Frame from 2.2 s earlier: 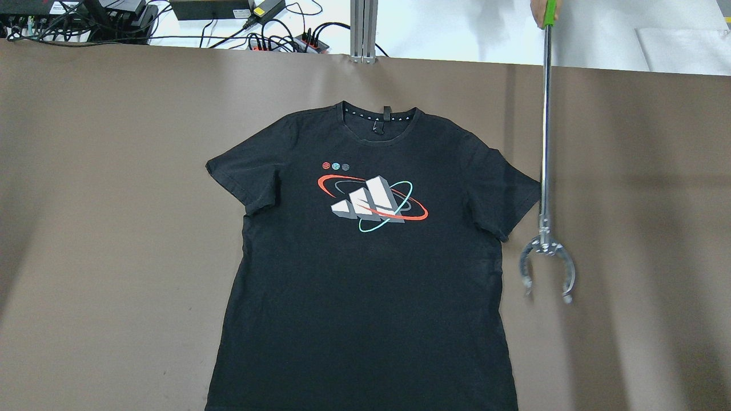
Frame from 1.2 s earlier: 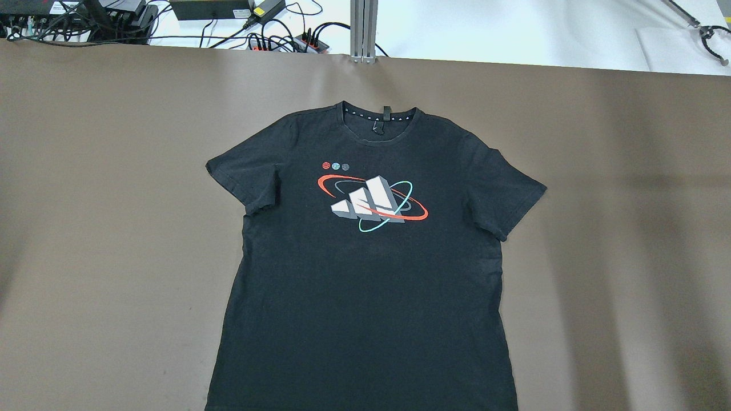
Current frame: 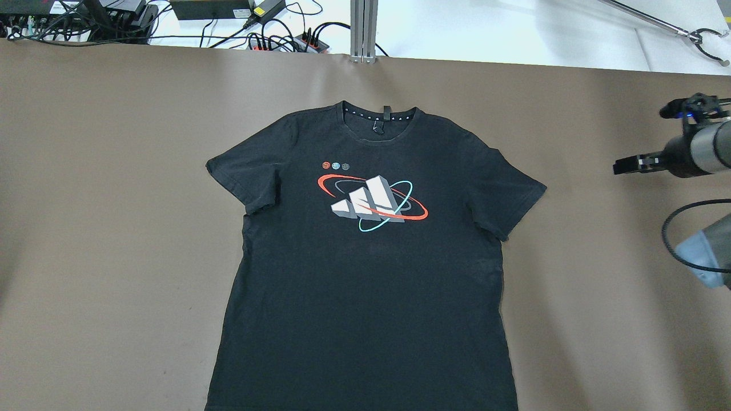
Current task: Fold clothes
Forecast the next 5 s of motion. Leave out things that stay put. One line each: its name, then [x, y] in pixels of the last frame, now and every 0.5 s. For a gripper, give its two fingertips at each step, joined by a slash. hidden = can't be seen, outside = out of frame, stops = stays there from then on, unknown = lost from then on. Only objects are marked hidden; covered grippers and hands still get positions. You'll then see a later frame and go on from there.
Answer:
robot's right gripper: [587, 175]/[625, 173] [542, 183]/[576, 183] [541, 190]/[569, 191] [541, 195]/[560, 195] [540, 189]/[541, 189] [521, 185]/[521, 185] [472, 194]/[472, 194] [449, 185]/[449, 185] [443, 185]/[443, 185] [429, 188]/[446, 190] [414, 198]/[451, 202]

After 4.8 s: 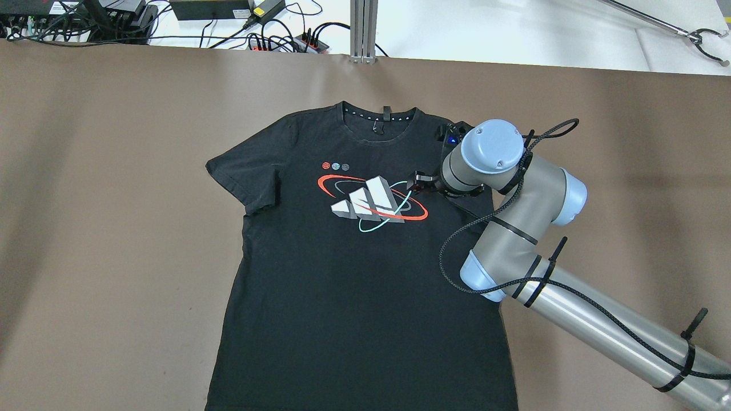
robot's left gripper: outside [25, 133]/[58, 140] [136, 148]/[161, 153] [181, 157]/[201, 160] [203, 163]/[218, 165] [208, 164]/[220, 165] [211, 165]/[216, 166] [235, 156]/[235, 156] [290, 158]/[291, 158] [299, 161]/[300, 161] [318, 172]/[319, 172]
robot's right gripper: [420, 192]/[451, 195] [412, 206]/[449, 209] [408, 213]/[445, 216] [406, 211]/[444, 214] [407, 208]/[445, 211] [408, 207]/[446, 211] [408, 208]/[447, 211] [409, 209]/[447, 212] [416, 212]/[454, 215] [418, 213]/[456, 216] [422, 216]/[460, 218]

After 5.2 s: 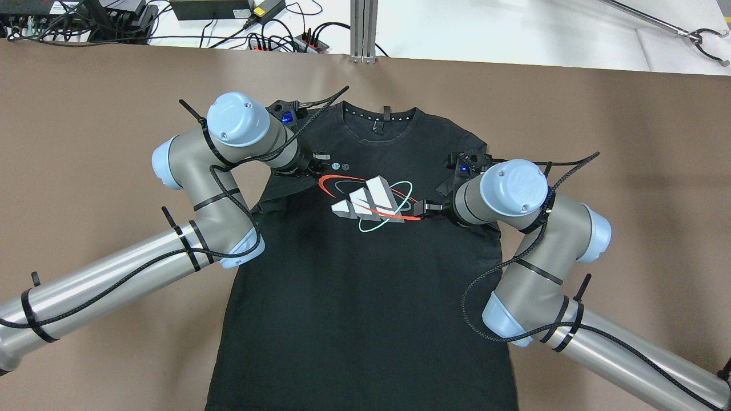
robot's left gripper: [320, 175]/[320, 175] [308, 177]/[327, 173] [266, 231]/[304, 221] [243, 259]/[282, 248] [241, 258]/[280, 248] [241, 256]/[279, 246] [241, 258]/[280, 247] [245, 268]/[284, 256] [247, 271]/[285, 259] stops
robot's right gripper: [423, 216]/[461, 219] [421, 213]/[459, 218] [447, 236]/[488, 248] [483, 321]/[520, 338] [496, 408]/outside outside outside outside outside outside outside

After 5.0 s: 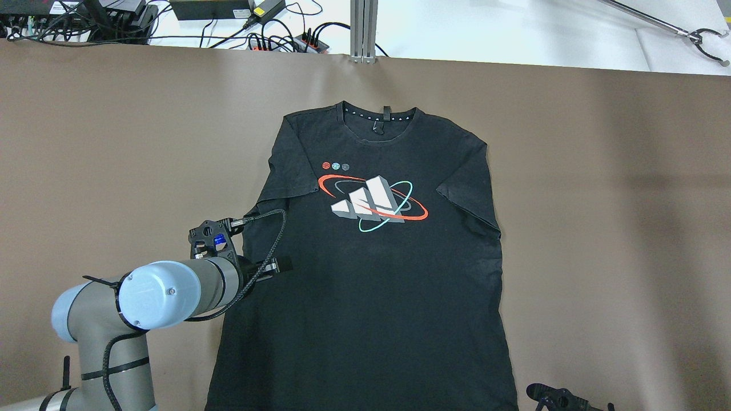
black printed t-shirt: [370, 268] [370, 268] [370, 268] [370, 268] [370, 268] [370, 268] [370, 269] [371, 257] [373, 243] [375, 228] [378, 209]
robot's left gripper: [249, 276]/[287, 264] [239, 301]/[276, 286] [209, 371]/[246, 358] outside/[227, 404] outside outside outside [214, 407]/[215, 407] [228, 357]/[229, 356] [231, 264]/[232, 264] [214, 213]/[215, 213]
robot's right gripper: outside outside outside outside outside outside outside outside [524, 391]/[524, 391] [526, 280]/[526, 280] [555, 210]/[555, 210]

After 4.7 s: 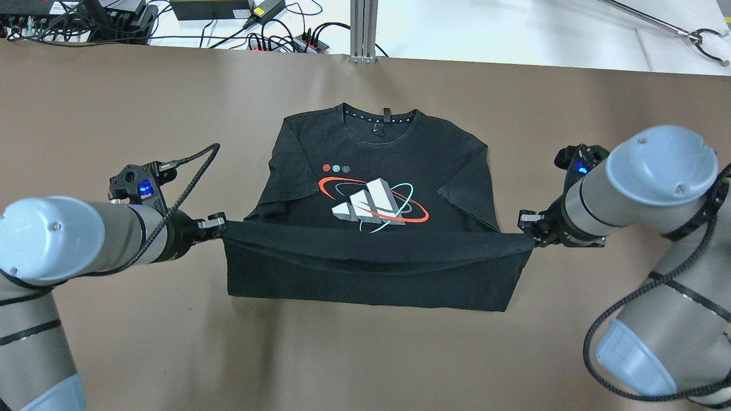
black printed t-shirt: [376, 216] [380, 204] [379, 195] [377, 190] [382, 187] stops
robot's left gripper: [220, 234]/[220, 233] [216, 209]/[216, 209] [222, 184]/[223, 184] [237, 146]/[238, 145] [262, 126]/[263, 126] [260, 113]/[263, 111] [249, 111]/[266, 103] [244, 103]/[261, 95] [242, 99]/[259, 92] [246, 92]/[263, 84] [252, 87]/[270, 78]
robot's right gripper: [539, 244]/[539, 244] [558, 200]/[558, 200] [542, 165]/[542, 165] [527, 143]/[527, 143] [522, 141]/[522, 141] [513, 132]/[517, 132] [493, 120]/[518, 128] [493, 184]/[519, 194] [494, 228]/[518, 238] [492, 243]/[514, 253] [495, 246]/[509, 252]

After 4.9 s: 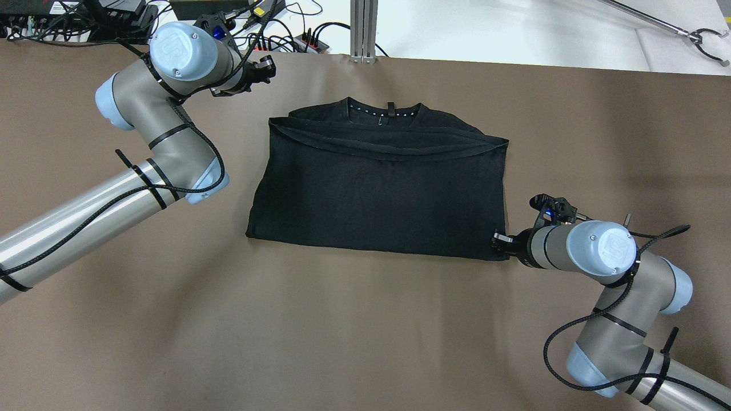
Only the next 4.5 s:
black printed t-shirt: [382, 183] [383, 189] [390, 222] [399, 272] [399, 288] stops
robot's left gripper: [251, 87]/[269, 79] [260, 84]/[278, 75] [266, 81]/[284, 72] [270, 84]/[288, 76] [265, 101]/[283, 92] [263, 160]/[280, 150] [252, 213]/[270, 204] [246, 231]/[267, 221] [245, 240]/[267, 229] [249, 240]/[268, 232]
robot's right gripper: [493, 245]/[511, 253] [504, 257]/[505, 257] [482, 305]/[483, 305] outside outside [413, 410]/outside [415, 372]/[454, 397] [404, 363]/[444, 389] [405, 356]/[444, 382] [406, 353]/[445, 379]

